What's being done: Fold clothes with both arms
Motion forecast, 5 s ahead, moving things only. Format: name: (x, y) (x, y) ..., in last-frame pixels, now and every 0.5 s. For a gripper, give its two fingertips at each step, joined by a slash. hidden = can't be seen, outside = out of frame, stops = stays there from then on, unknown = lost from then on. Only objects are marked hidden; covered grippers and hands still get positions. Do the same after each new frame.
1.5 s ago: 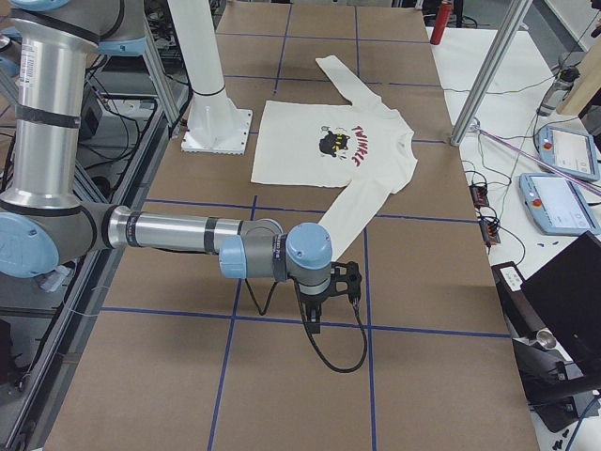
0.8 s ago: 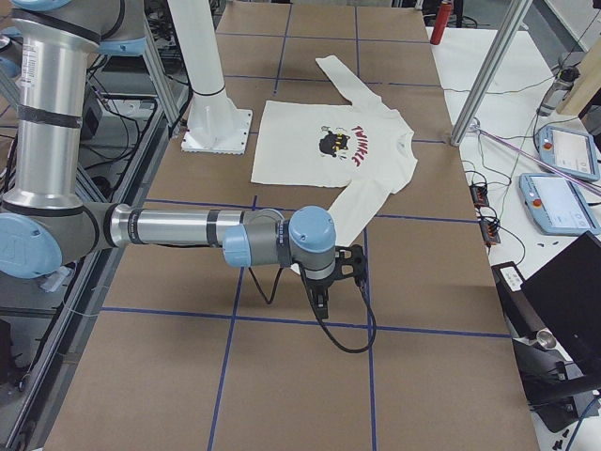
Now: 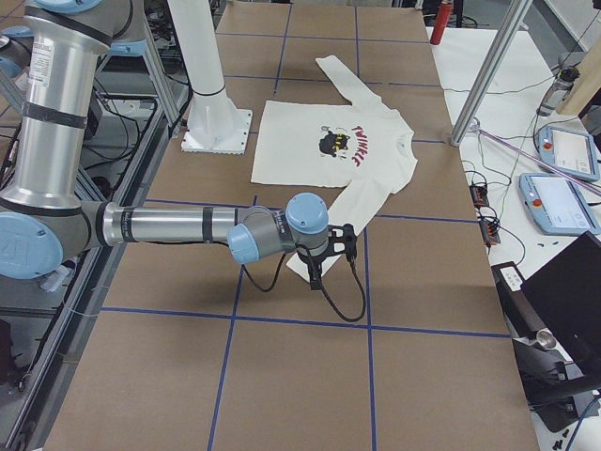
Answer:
robot's right gripper: (314, 252)/(317, 282) (308, 246)/(310, 273) (305, 251)/(306, 275) (305, 256)/(305, 280) (302, 258)/(301, 282) (301, 258)/(300, 282) (301, 260)/(300, 284) (301, 265)/(300, 282) (303, 266)/(302, 277) (308, 265)/(308, 266) (327, 231)/(327, 232)

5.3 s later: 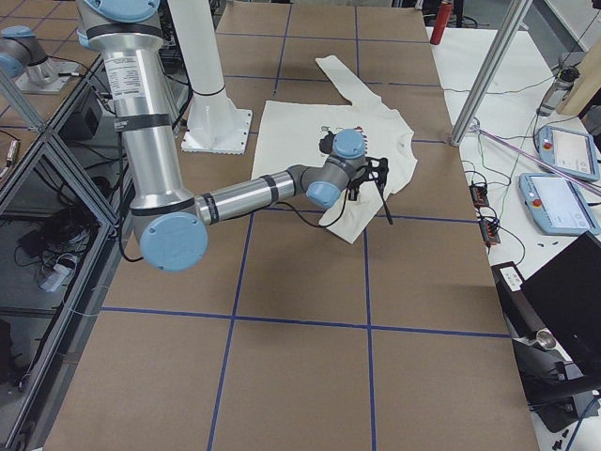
robot's left gripper: outside outside outside outside outside/(349, 0) outside/(350, 0) outside/(350, 1) outside/(350, 2) (352, 14)/(352, 21) (334, 33)/(339, 40) (325, 49)/(330, 57)
robot's right gripper: (353, 196)/(353, 196) (389, 137)/(389, 137) (399, 87)/(399, 87) (382, 87)/(382, 88) (375, 82)/(375, 83) (374, 81)/(374, 81) (364, 77)/(364, 82) (359, 68)/(360, 86) (365, 77)/(363, 94) (359, 120)/(362, 137) (353, 155)/(358, 175)

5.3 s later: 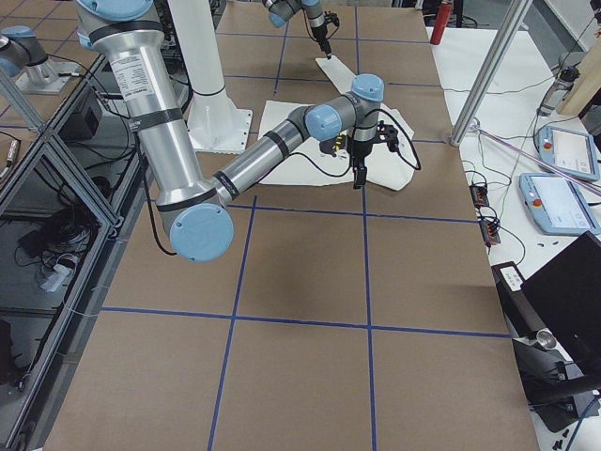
robot's left gripper: (324, 51)/(329, 59) (324, 53)/(329, 61) (324, 54)/(329, 61) (325, 56)/(328, 61) (326, 57)/(328, 61) (326, 59)/(328, 61) (327, 60)/(327, 61) (327, 59)/(327, 59) (338, 61)/(338, 62) (364, 63)/(364, 63) (385, 69)/(385, 69)
robot's right gripper: (352, 167)/(356, 187) (351, 169)/(356, 190) (351, 169)/(356, 190) (352, 169)/(356, 190) (352, 170)/(356, 190) (352, 170)/(356, 190) (352, 170)/(356, 191) (353, 174)/(357, 195) (348, 195)/(350, 217) (337, 220)/(338, 244) (335, 230)/(336, 254)

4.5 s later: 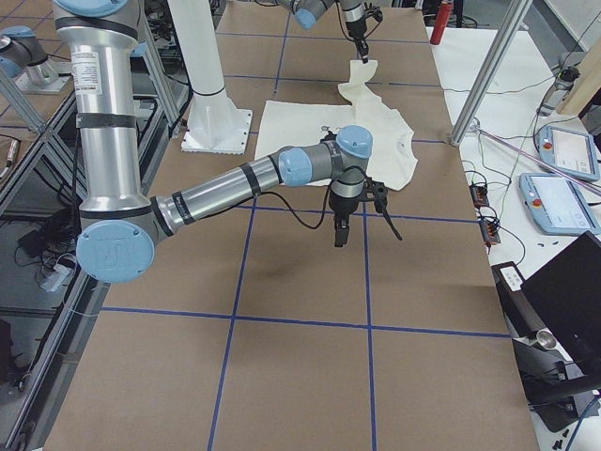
robot's left gripper: (364, 63)/(364, 63) (385, 69)/(385, 69) (383, 101)/(383, 101) (370, 140)/(371, 140) (355, 150)/(361, 155) (348, 137)/(352, 145) (332, 101)/(330, 110) (320, 71)/(315, 79) (319, 67)/(313, 75) stops
robot's right gripper: (337, 220)/(339, 244) (335, 230)/(336, 254) (335, 232)/(336, 257) (337, 231)/(337, 256) (342, 226)/(343, 251) (345, 211)/(345, 235) (328, 186)/(325, 208) (287, 167)/(281, 186) (269, 169)/(262, 187) (265, 170)/(259, 187) (262, 178)/(260, 182)

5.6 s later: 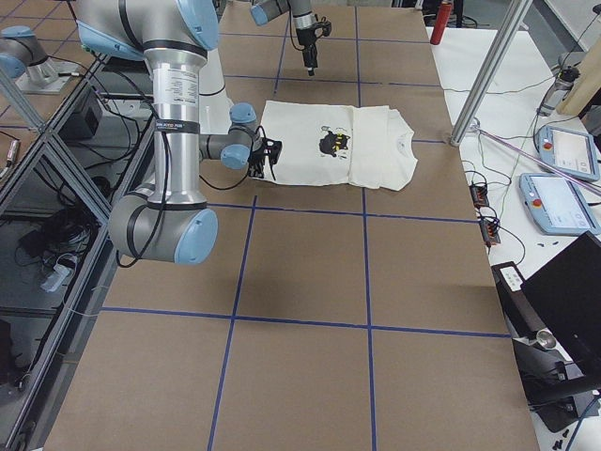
robot's left gripper: (315, 69)/(312, 76) (288, 83)/(290, 91) (276, 93)/(278, 103) (275, 96)/(277, 106) (274, 98)/(275, 106) (270, 99)/(271, 107) (270, 100)/(271, 106) (270, 102)/(270, 106) (270, 102)/(271, 105) (271, 103)/(271, 103) (269, 93)/(269, 94)
robot's right gripper: (262, 177)/(262, 177) (263, 167)/(262, 167) (263, 159)/(263, 160) stops

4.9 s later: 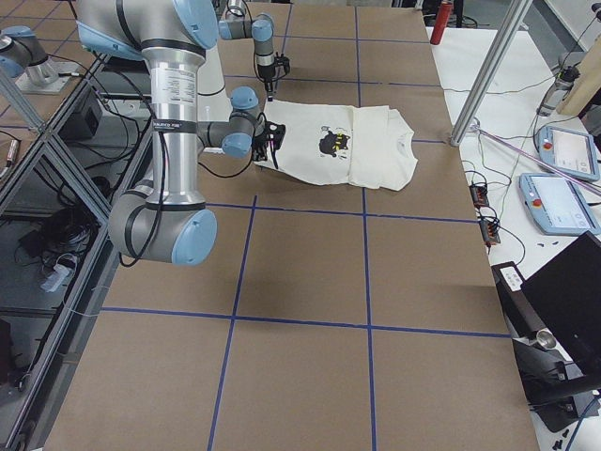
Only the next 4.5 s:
white long-sleeved printed shirt: (335, 144) (327, 138) (318, 135) (310, 135) (303, 135) (314, 137) (322, 138) (326, 138) stops
robot's left gripper: (270, 97)/(270, 97) (262, 85)/(262, 85) (238, 71)/(238, 71) (233, 62)/(233, 62) (260, 61)/(260, 61) (282, 63)/(282, 63) (309, 66)/(309, 66) (336, 75)/(336, 75) (344, 89)/(344, 90) (346, 91)/(346, 91)
robot's right gripper: (265, 159)/(265, 160) (259, 152)/(258, 153) (231, 134)/(231, 135) (232, 132)/(232, 133) (265, 133)/(265, 133) (298, 143)/(298, 143) (320, 147)/(320, 147) (343, 150)/(342, 150) (357, 158)/(357, 159) (358, 159)/(358, 160)

